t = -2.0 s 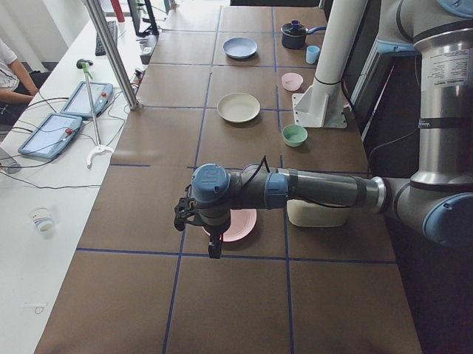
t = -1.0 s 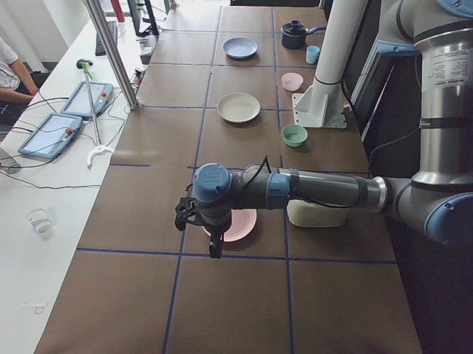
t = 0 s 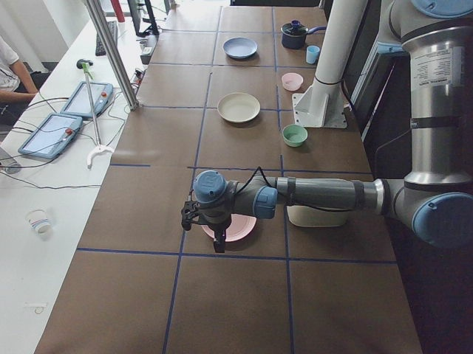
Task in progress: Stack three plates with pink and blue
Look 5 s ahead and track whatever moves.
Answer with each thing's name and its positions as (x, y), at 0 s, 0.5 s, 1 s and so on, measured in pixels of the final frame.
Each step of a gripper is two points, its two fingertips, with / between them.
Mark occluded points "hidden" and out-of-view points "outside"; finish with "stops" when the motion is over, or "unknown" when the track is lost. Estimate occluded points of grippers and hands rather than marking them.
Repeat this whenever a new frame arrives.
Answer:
pink plate: (230, 223) (230, 217) (230, 212) (230, 190) (230, 150) (231, 110) (233, 99) (236, 103) (239, 106) stops
robot's left gripper: (224, 248)/(226, 224) (224, 252)/(223, 229) (224, 249)/(224, 229) (221, 233)/(221, 230) (205, 174)/(206, 173) (221, 120)/(222, 119) (231, 120)/(232, 113) (229, 119)/(230, 102) (219, 117)/(220, 98) stops
robot's right gripper: (230, 8)/(229, 3) (230, 10)/(229, 4) (231, 11)/(229, 6) (231, 14)/(230, 9) (231, 15)/(229, 10) (230, 16)/(228, 11) (230, 17)/(228, 12) (230, 21)/(227, 16) (230, 37)/(229, 31) (233, 42)/(233, 37) (235, 45)/(234, 42)

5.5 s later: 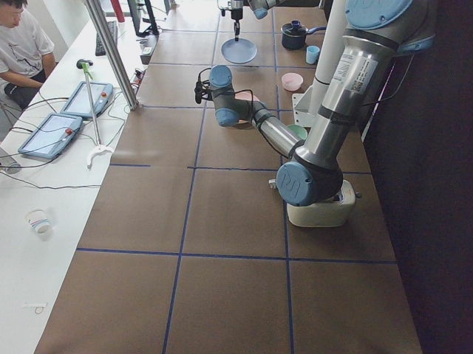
blue plate: (239, 51) (241, 70) (244, 90) (243, 97) (242, 100) (240, 104) stops
robot's left gripper: (221, 116)/(221, 98) (219, 114)/(220, 95) (218, 113)/(219, 95) (217, 115)/(218, 96) (206, 140)/(208, 121) (184, 195)/(193, 176) (180, 241)/(193, 217) (206, 256)/(213, 229) (223, 256)/(225, 228) (219, 246)/(222, 219) (219, 247)/(223, 220)
robot's right gripper: (233, 44)/(233, 44) (233, 56)/(233, 56) (242, 84)/(242, 84) (239, 90)/(240, 88) (223, 63)/(225, 59) (221, 28)/(220, 23) (228, 8)/(225, 2) stops

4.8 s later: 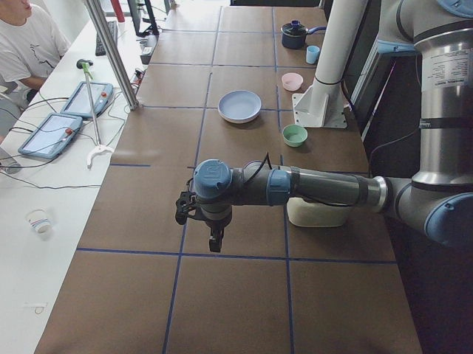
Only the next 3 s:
robot's left gripper: (219, 247)/(223, 219) (219, 248)/(224, 221) (217, 247)/(222, 220) (221, 248)/(227, 221) (226, 251)/(232, 224) (234, 254)/(238, 227) (236, 259)/(243, 232)

